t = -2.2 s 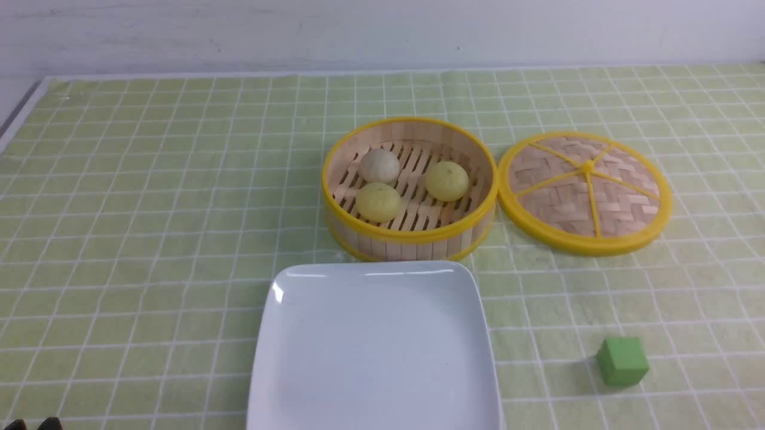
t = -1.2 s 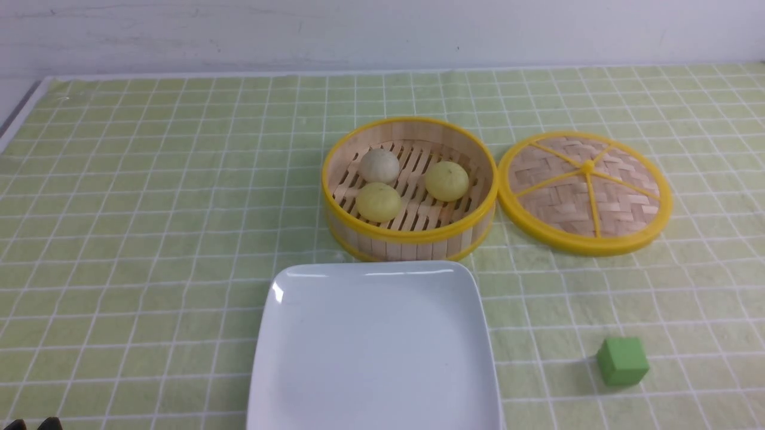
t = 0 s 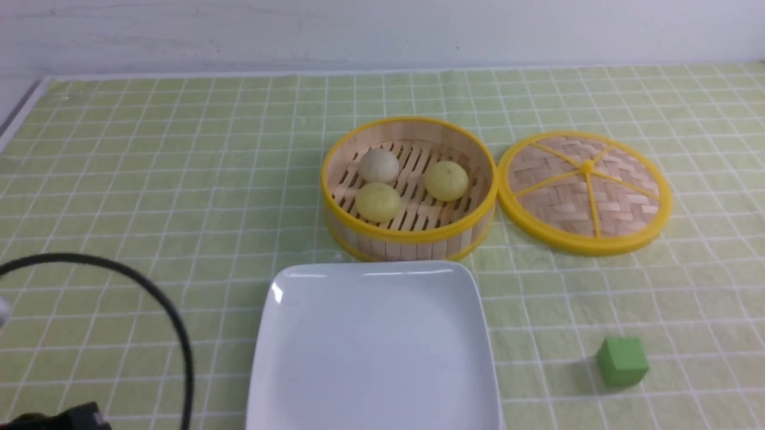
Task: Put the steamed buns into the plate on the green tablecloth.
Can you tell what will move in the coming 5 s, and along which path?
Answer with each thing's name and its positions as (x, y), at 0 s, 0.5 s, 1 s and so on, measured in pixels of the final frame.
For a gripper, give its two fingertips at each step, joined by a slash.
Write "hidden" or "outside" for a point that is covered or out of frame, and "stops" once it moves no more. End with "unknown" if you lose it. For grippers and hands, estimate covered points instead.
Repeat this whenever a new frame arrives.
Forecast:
yellow steamed bun: (447, 180) (447, 180) (450, 179) (445, 235) (434, 307) (429, 330) stops
yellow steamed bun: (378, 202) (378, 202) (378, 202) (378, 202) (378, 202) (378, 202) (378, 202) (372, 191) (371, 279) (374, 359) (375, 362)
robot's left gripper: outside (125, 414)/(129, 413) (125, 405)/(132, 401) (123, 406)/(134, 401) (122, 397)/(135, 392) (192, 338)/(192, 338) (356, 183)/(379, 178) (369, 209)/(386, 209) (345, 183)/(346, 183) (346, 321)/(383, 332) (372, 152)/(374, 152)
robot's right gripper: outside (551, 258)/(569, 254) (428, 165)/(454, 160) (453, 167)/(455, 166) (408, 311)/(436, 298) (570, 271)/(570, 271) (757, 379)/(758, 379) (761, 381)/(763, 380) (759, 394)/(763, 393) (757, 394)/(762, 392) (749, 383)/(757, 380)

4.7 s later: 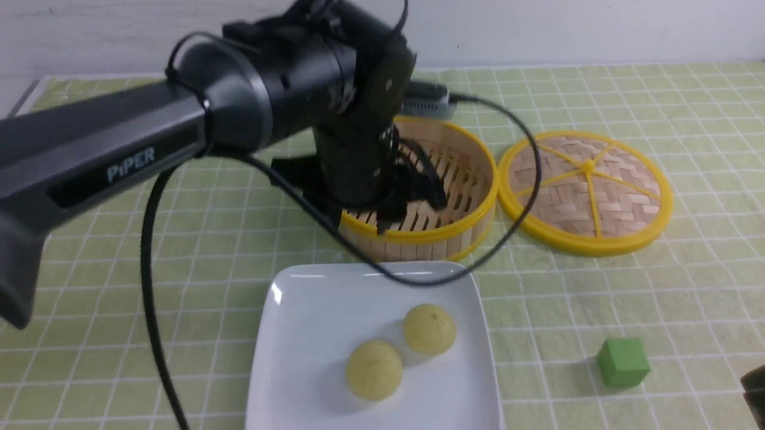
white steamed bun: hidden (379, 164) (380, 156) (363, 267) (357, 310) (350, 311) stops
robot's left gripper: (339, 226)/(382, 232) (360, 148)/(376, 147) (382, 153)/(385, 153) (363, 285)/(366, 285) (346, 303)/(371, 305) (316, 247)/(375, 256) (327, 250)/(362, 256) (337, 233)/(337, 233) (231, 200)/(232, 200) (109, 164)/(109, 164) (27, 350)/(28, 350)
robot's right gripper: (755, 390)/(762, 388) (748, 383)/(757, 380) (746, 383)/(758, 379) (749, 387)/(763, 382) outside outside outside outside outside outside outside

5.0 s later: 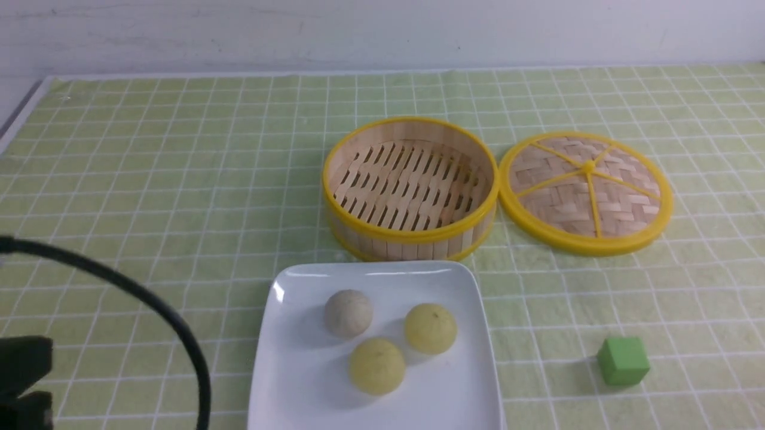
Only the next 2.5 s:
robot's left gripper: (27, 350)/(28, 350) (166, 355)/(167, 355) (71, 396)/(75, 396) outside stops

